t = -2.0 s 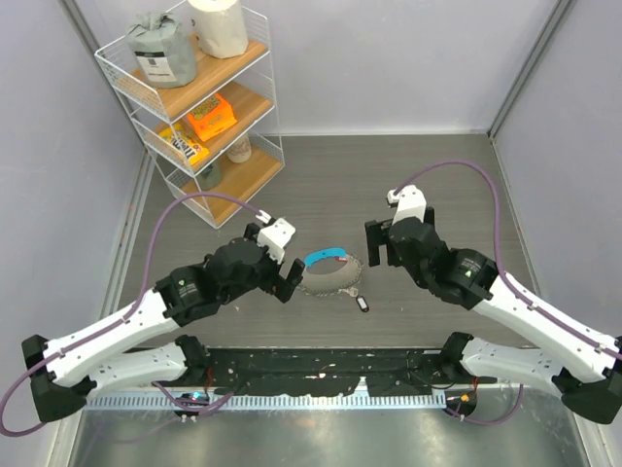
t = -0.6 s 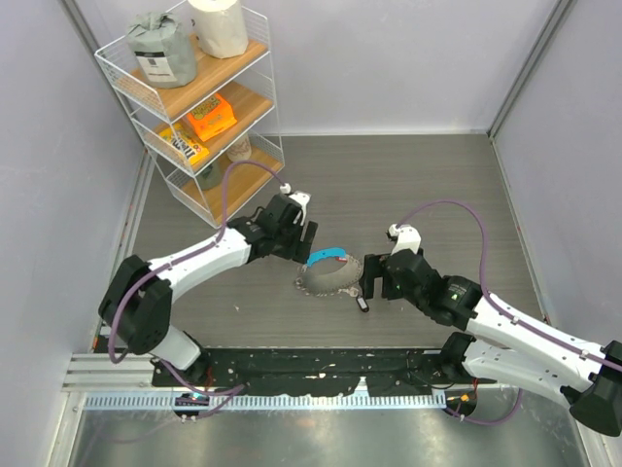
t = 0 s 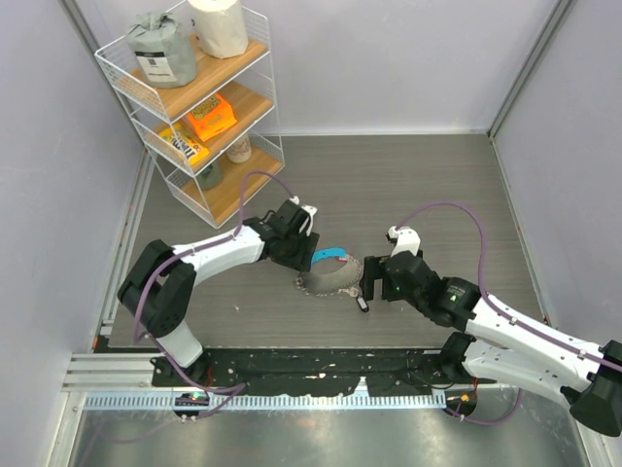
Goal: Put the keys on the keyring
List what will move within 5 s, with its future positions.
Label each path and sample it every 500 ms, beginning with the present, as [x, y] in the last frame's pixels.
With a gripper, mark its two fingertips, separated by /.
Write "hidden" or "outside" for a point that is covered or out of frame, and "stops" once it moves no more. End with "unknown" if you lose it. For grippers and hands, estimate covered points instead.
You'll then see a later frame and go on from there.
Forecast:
robot's left gripper: [293, 263]/[309, 268] [293, 266]/[309, 271] [297, 265]/[311, 269] [300, 267]/[307, 269] [303, 268]/[304, 268] [298, 266]/[305, 268] [302, 267]/[302, 267] [293, 254]/[293, 254] [280, 253]/[290, 257] [267, 255]/[289, 262] [267, 258]/[289, 266]
robot's right gripper: [362, 284]/[394, 279] [362, 286]/[394, 280] [363, 287]/[395, 282] [364, 287]/[395, 281] [364, 287]/[396, 282] [364, 288]/[395, 283] [366, 289]/[397, 284] [366, 289]/[397, 284] [358, 278]/[390, 270] [353, 261]/[375, 256] [350, 261]/[362, 258]

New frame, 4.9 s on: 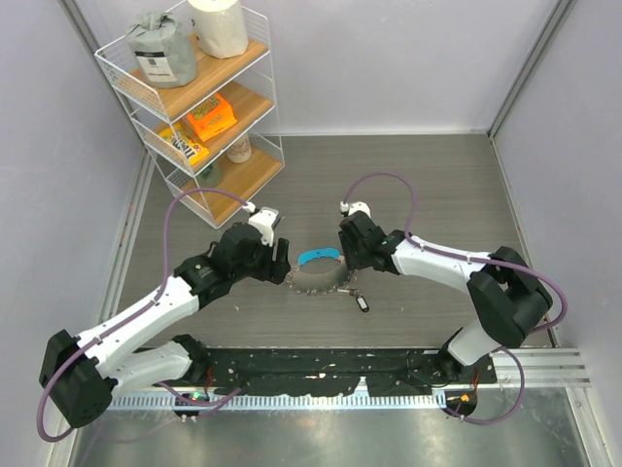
metal keyring holder with blue handle: [321, 271] [321, 271] [323, 266] [336, 265] [326, 298] [328, 301] [327, 308] [307, 296] [302, 279] [309, 289] [296, 307]
robot's left gripper: [267, 258]/[289, 266] [267, 258]/[289, 266] [267, 258]/[289, 266] [268, 256]/[288, 265] [272, 254]/[288, 270] [280, 261]/[288, 282] [287, 258]/[288, 284] [290, 258]/[288, 286] [297, 257]/[294, 285] [298, 255]/[295, 282] [299, 264]/[298, 271]
robot's right gripper: [350, 261]/[362, 257] [351, 263]/[361, 260] [355, 264]/[356, 264] [350, 252]/[351, 252] [334, 272]/[334, 272] [329, 277]/[329, 277] [323, 281]/[323, 280] [316, 260]/[316, 260] [302, 261]/[302, 260] [297, 265]/[297, 265] [293, 269]/[293, 268]

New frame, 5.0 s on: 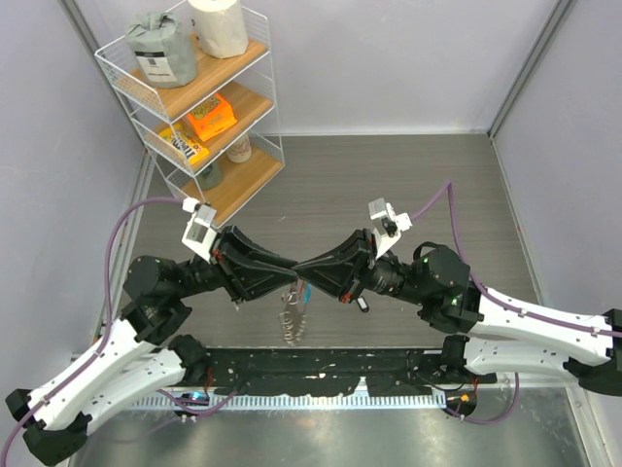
metal keyring holder with blue handle: [295, 307] [294, 305] [301, 277] [297, 252] [277, 254] [270, 249] [279, 255] [284, 261] [287, 268] [286, 272] [283, 275]
robot's left gripper: [299, 264]/[298, 271] [301, 260]/[297, 287] [281, 260]/[279, 299] [286, 252]/[294, 285] [271, 238]/[291, 264] [272, 242]/[278, 248] [276, 251]/[280, 257] [281, 261]/[281, 268] [283, 267]/[280, 275] [283, 271]/[280, 279] [280, 273]/[276, 283]
robot's right gripper: [293, 269]/[293, 268] [293, 269]/[293, 268] [304, 248]/[304, 248] [289, 217]/[290, 217] [272, 219]/[273, 218] [273, 220]/[274, 219] [290, 232]/[299, 224] [363, 267]/[377, 232] [321, 309]/[326, 268] [310, 296]/[311, 269] [307, 283]/[307, 280]

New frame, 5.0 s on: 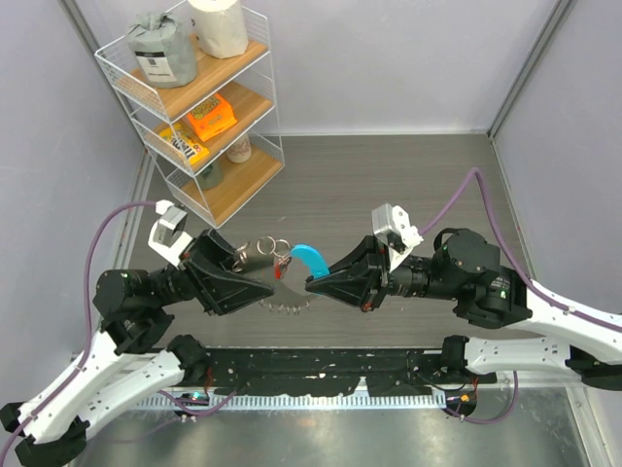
metal keyring holder with blue handle: [283, 275] [306, 230] [304, 191] [288, 179] [277, 176] [271, 180] [268, 178] [266, 177] [263, 175] [263, 176] [257, 179]
robot's left gripper: [279, 271]/[274, 284] [251, 256]/[252, 285] [268, 258]/[270, 287] [274, 245]/[279, 273] [274, 233]/[284, 258] [269, 227]/[281, 249] [268, 233]/[279, 258] [264, 237]/[274, 263] [264, 238]/[275, 262] [261, 235]/[275, 256] [257, 233]/[273, 254]
robot's right gripper: [307, 282]/[307, 280] [328, 250]/[328, 248] [311, 212]/[312, 211] [294, 205]/[295, 204] [283, 202]/[284, 202] [277, 206]/[278, 205] [279, 198]/[281, 198] [271, 203]/[273, 202] [268, 200]/[270, 199] [267, 201]/[269, 201] [262, 205]/[264, 205]

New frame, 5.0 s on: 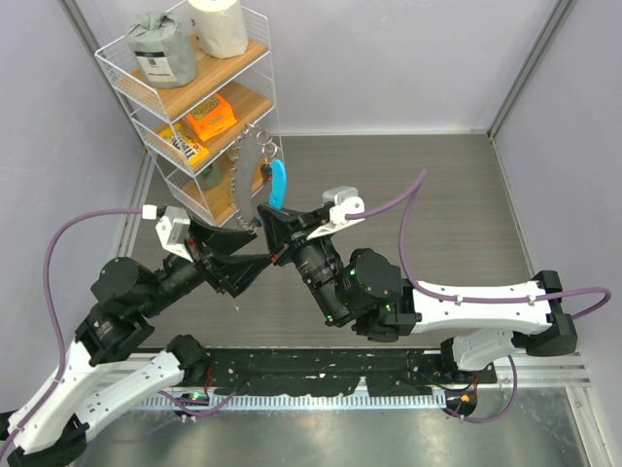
metal keyring holder with blue handle: [258, 179] [255, 182] [254, 183] [253, 185] [254, 189] [256, 197] [261, 202] [276, 215] [286, 224] [284, 230] [281, 232]
robot's left gripper: [257, 233]/[273, 254] [254, 230]/[269, 249] [257, 233]/[265, 242] [261, 238]/[261, 238] [257, 242]/[257, 242] [257, 248]/[257, 248] [258, 251]/[258, 251] [263, 262]/[263, 262] [257, 257]/[257, 257] [255, 255]/[255, 255] [254, 253]/[254, 253]
robot's right gripper: [262, 205]/[264, 204] [260, 209]/[262, 209] [259, 211]/[261, 211] [258, 214]/[260, 213] [262, 219]/[264, 218] [261, 225]/[262, 224] [265, 230]/[266, 229] [279, 243]/[281, 242] [281, 252]/[291, 249] [289, 254]/[302, 251] [292, 260]/[305, 256]

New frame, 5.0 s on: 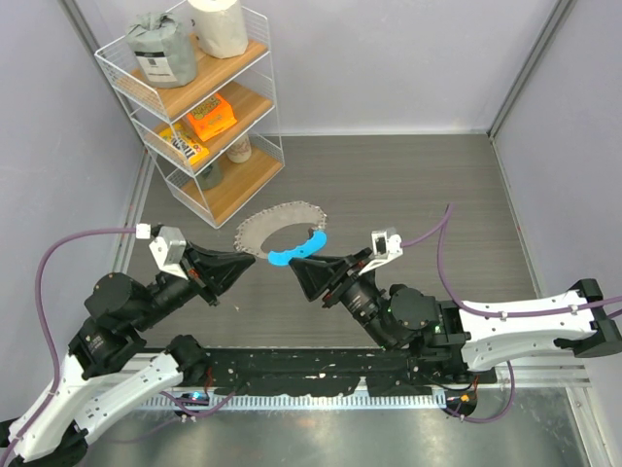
metal keyring holder with blue handle: [281, 233] [262, 261] [270, 277] [283, 317] [290, 324] [290, 325] [290, 324] [290, 324] [288, 323] [280, 317] [293, 325]
robot's left gripper: [254, 253]/[254, 253] [252, 250]/[252, 250] [264, 267]/[264, 267] [267, 301]/[267, 301] [276, 305]/[276, 305] [276, 307]/[276, 307] [277, 306]/[277, 306] [277, 305]/[277, 305] [277, 304]/[277, 304] [278, 294]/[277, 301] [278, 292]/[277, 300]
robot's right gripper: [292, 260]/[305, 256] [298, 265]/[312, 260] [300, 276]/[314, 259] [322, 314]/[326, 287] [292, 320]/[294, 297] [278, 309]/[280, 290] [270, 308]/[271, 299] [271, 305]/[271, 299] [271, 300]/[271, 299] [279, 301]/[279, 300] [289, 301]/[289, 301]

